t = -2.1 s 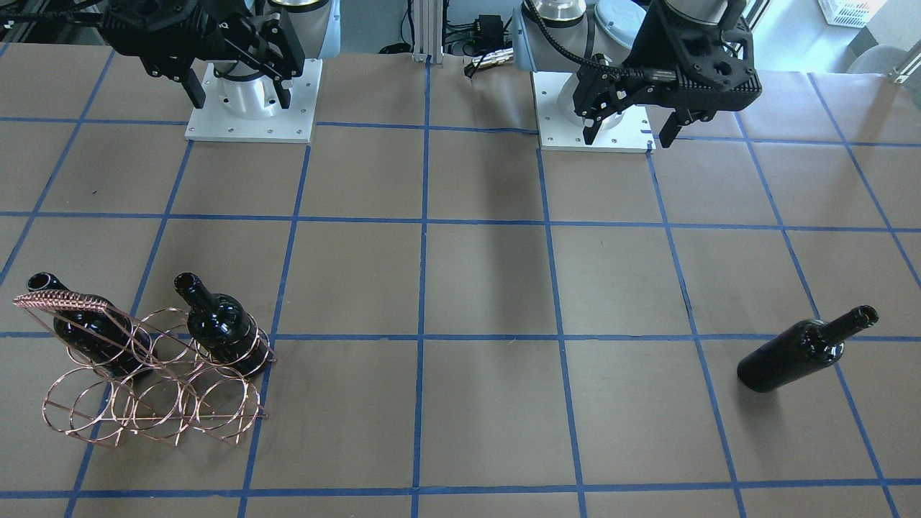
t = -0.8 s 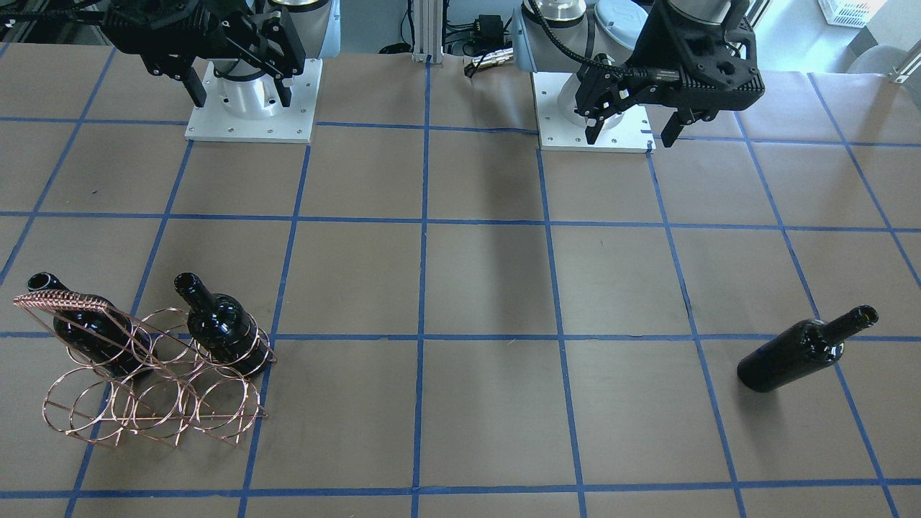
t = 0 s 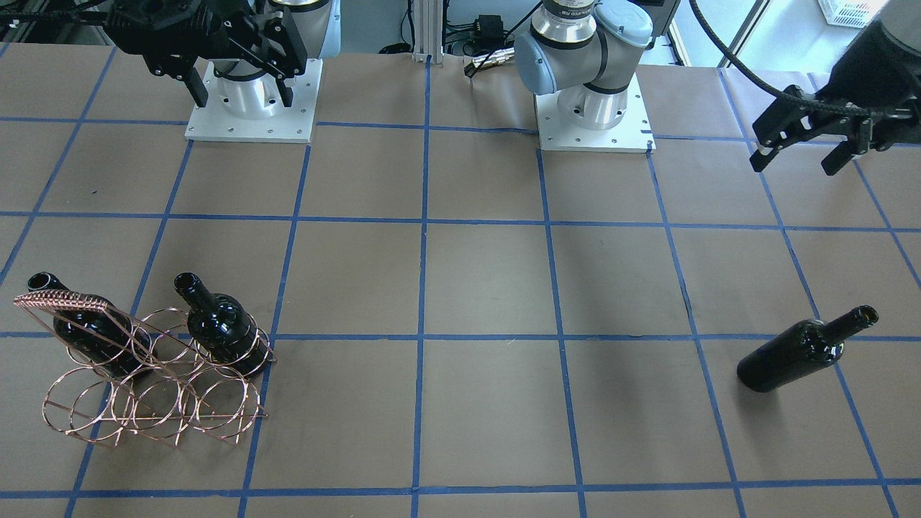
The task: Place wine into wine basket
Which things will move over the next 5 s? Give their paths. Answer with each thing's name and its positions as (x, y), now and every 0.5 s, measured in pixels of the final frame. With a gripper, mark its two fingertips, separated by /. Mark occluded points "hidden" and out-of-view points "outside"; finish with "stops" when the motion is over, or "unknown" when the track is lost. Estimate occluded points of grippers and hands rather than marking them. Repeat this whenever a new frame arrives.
robot's left gripper: (824, 165)/(753, 164) (886, 214)/(815, 215) (907, 294)/(836, 292) (897, 319)/(832, 314) (882, 328)/(826, 321) (876, 330)/(824, 324) (872, 329)/(822, 323) (867, 327)/(827, 323) (864, 324)/(824, 320) (866, 319)/(827, 317) (853, 321)/(831, 319)

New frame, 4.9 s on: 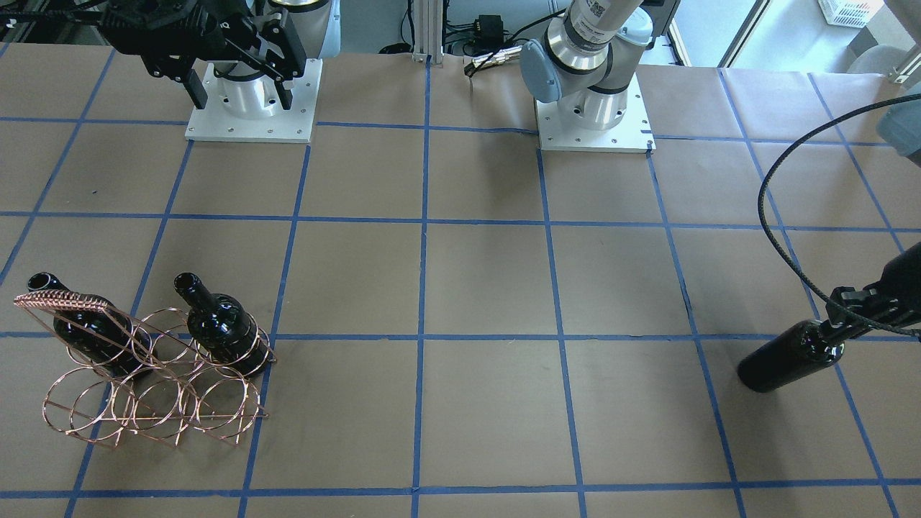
dark wine bottle: (800, 353) (762, 339) (724, 325) (626, 304) (543, 280) (495, 260) (494, 251) (493, 242) stops
robot's left gripper: (853, 321)/(831, 319) (855, 314)/(832, 312) (792, 290)/(768, 290) (660, 266)/(636, 269) (569, 237)/(546, 239) (519, 214)/(498, 215) (519, 198)/(499, 199) (521, 195)/(502, 196) (521, 195)/(502, 196) (527, 189)/(494, 191) (550, 167)/(487, 171)

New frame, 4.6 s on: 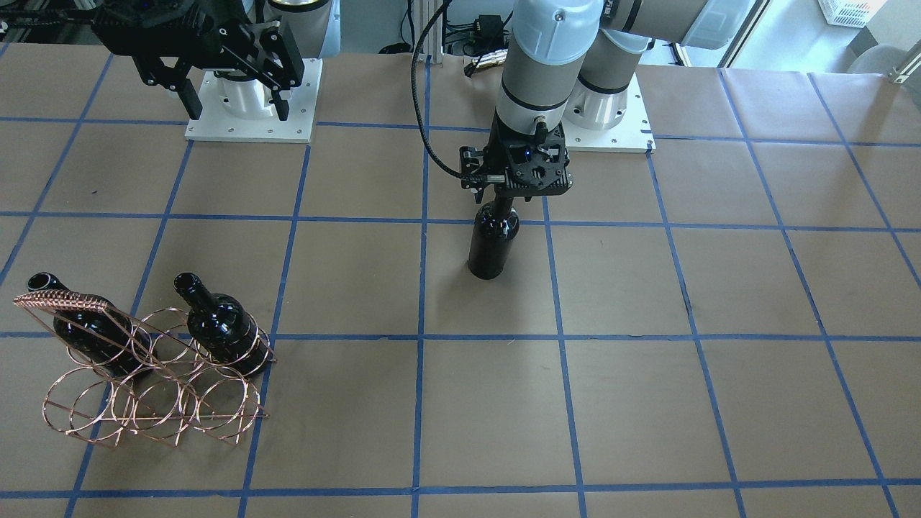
robot's left gripper: (530, 185)/(491, 187) (559, 166)/(494, 170) (637, 171)/(564, 172) (679, 164)/(602, 164) (671, 162)/(595, 162) (659, 163)/(585, 161) (684, 155)/(609, 157) (731, 154)/(655, 156) (765, 151)/(688, 153) stops
robot's right gripper: (290, 122)/(216, 121) (293, 126)/(220, 125) (306, 131)/(234, 129) (393, 142)/(325, 137) (483, 154)/(419, 147) (503, 161)/(441, 152) (516, 178)/(457, 167) (528, 177)/(471, 167) (534, 180)/(484, 171) (527, 182)/(491, 176) (516, 184)/(496, 180)

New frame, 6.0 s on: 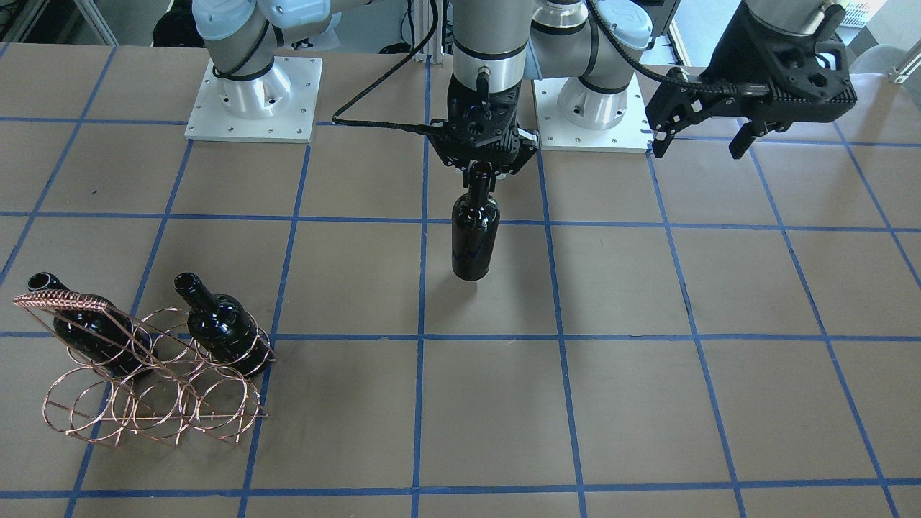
dark wine bottle: (475, 230) (353, 222) (232, 213) (155, 224) (124, 255) (122, 286) (132, 305) (141, 317) (148, 328) (157, 333) (158, 334)
robot's left gripper: (715, 148)/(641, 151) (671, 140)/(599, 145) (660, 137)/(588, 142) (656, 137)/(585, 142) (654, 137)/(583, 142) (650, 138)/(580, 142) stops
robot's right gripper: (470, 169)/(448, 166) (338, 138)/(313, 138) (214, 150)/(187, 151) (137, 163)/(109, 163) (110, 211)/(83, 210) (111, 236)/(85, 235) (118, 250)/(92, 249) (127, 267)/(102, 266) (140, 281)/(117, 281) (153, 292)/(131, 291) (158, 296)/(133, 296)

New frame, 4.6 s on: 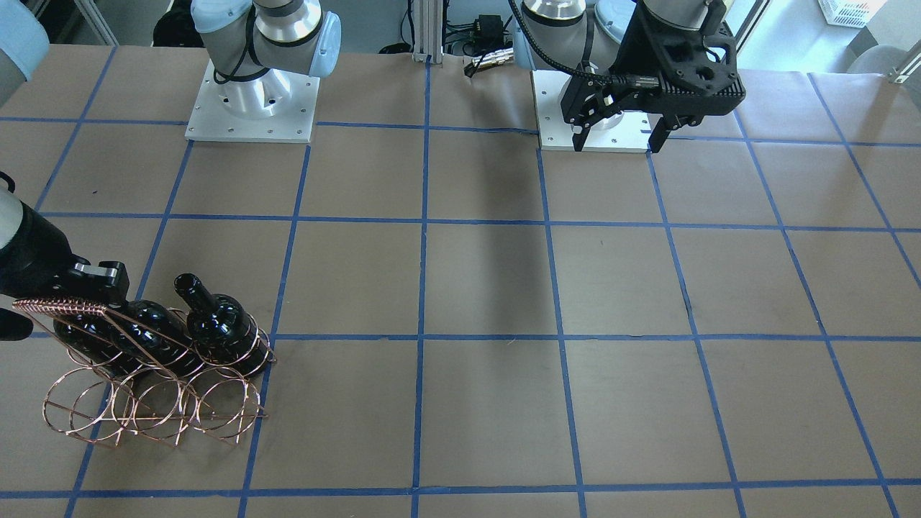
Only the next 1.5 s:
robot's right gripper: (155, 293)/(133, 292) (158, 295)/(130, 294) (167, 205)/(97, 203) (219, 119)/(150, 117)

